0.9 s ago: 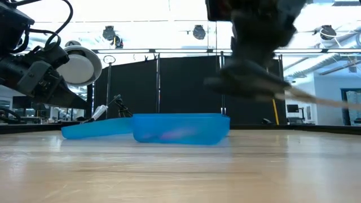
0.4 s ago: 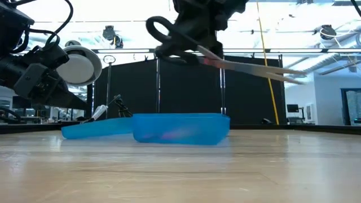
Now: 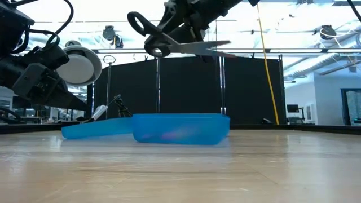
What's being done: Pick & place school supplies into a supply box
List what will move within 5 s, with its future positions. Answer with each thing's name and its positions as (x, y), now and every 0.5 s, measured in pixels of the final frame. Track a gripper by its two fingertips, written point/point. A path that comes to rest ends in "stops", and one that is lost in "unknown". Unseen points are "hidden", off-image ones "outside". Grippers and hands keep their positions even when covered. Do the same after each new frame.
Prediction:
black-handled scissors: (174, 43) (174, 71) (183, 99) (184, 111) (185, 123) (186, 130) (186, 132) stops
left gripper: (88, 109)/(89, 106) (88, 111)/(89, 108) (87, 111)/(89, 108) (86, 112)/(87, 110) (84, 114)/(86, 111) (83, 114)/(85, 111) (83, 112)/(85, 110) (83, 111)/(85, 108) (82, 102)/(83, 99) (77, 68)/(78, 64) outside
right gripper: (157, 43)/(166, 48) (174, 69)/(179, 72) (188, 95)/(193, 96) (189, 107)/(195, 109) (190, 119)/(196, 121) (191, 124)/(200, 126) (194, 118)/(205, 121) (196, 112)/(210, 115) (191, 84)/(205, 87) (175, 12)/(184, 19) outside

